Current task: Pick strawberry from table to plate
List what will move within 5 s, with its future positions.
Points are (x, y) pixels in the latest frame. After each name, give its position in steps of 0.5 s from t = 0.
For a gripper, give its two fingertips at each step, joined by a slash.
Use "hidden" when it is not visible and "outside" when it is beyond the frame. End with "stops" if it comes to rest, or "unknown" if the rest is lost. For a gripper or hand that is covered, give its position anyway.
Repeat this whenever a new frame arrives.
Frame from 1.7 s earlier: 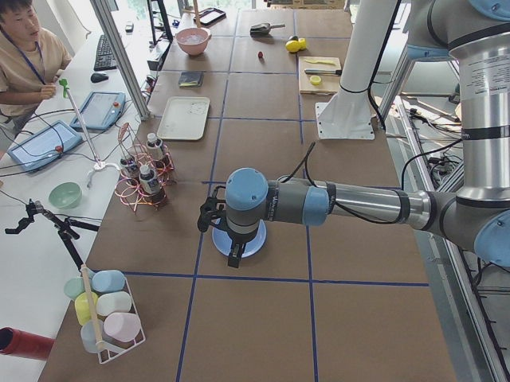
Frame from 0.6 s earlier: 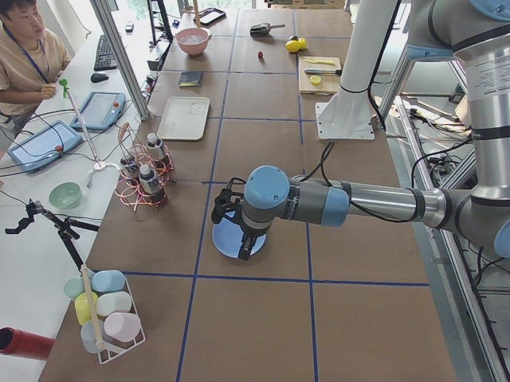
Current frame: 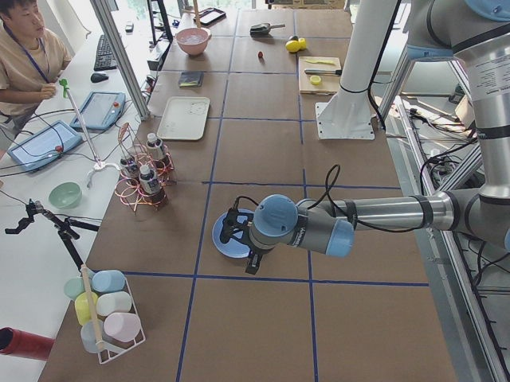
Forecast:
blue plate: (239, 236) (239, 236) (239, 235) (240, 234) (241, 217) (243, 186) (246, 155) (252, 135) (261, 118) (264, 114) (264, 114)
left gripper: (250, 274)/(252, 266) (238, 276)/(239, 267) (229, 276)/(230, 267) (230, 269)/(231, 262) (232, 246)/(233, 241) (234, 212)/(235, 208) (237, 178)/(238, 174) (247, 154)/(247, 151) (260, 134)/(260, 131) (264, 128)/(264, 124) (265, 128)/(264, 124)

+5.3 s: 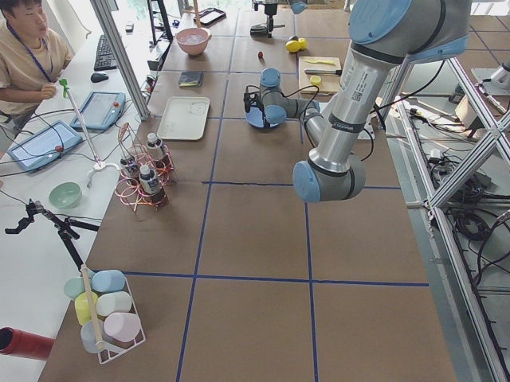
left gripper: (265, 128)/(265, 123) (265, 128)/(265, 123) (265, 128)/(265, 123) (265, 128)/(265, 123) (266, 127)/(265, 122) (266, 126)/(265, 121) (264, 121)/(263, 116) (261, 116)/(260, 111) stops
right gripper: (269, 37)/(270, 34) (267, 45)/(267, 41) (264, 52)/(265, 48) (262, 58)/(262, 54) (261, 59)/(261, 56) (260, 60)/(260, 57) (262, 72)/(263, 68) (265, 87)/(266, 84) (265, 97)/(266, 93) (265, 106)/(265, 103) (265, 112)/(265, 108)

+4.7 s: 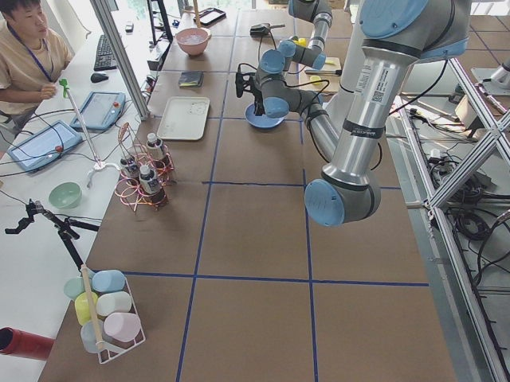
left gripper: (258, 116)/(257, 111) (258, 117)/(257, 112) (258, 118)/(257, 113) (258, 120)/(257, 116) (258, 124)/(257, 119) (257, 128)/(257, 123) (242, 157)/(243, 153) (238, 194)/(241, 189) (241, 233)/(243, 227) (242, 267)/(244, 259) (235, 267)/(236, 259)
right gripper: (265, 111)/(265, 107) (265, 112)/(265, 109) (265, 114)/(265, 110) (266, 106)/(266, 102) (267, 94)/(268, 90) (268, 82)/(269, 78) (263, 58)/(263, 54) outside outside outside outside

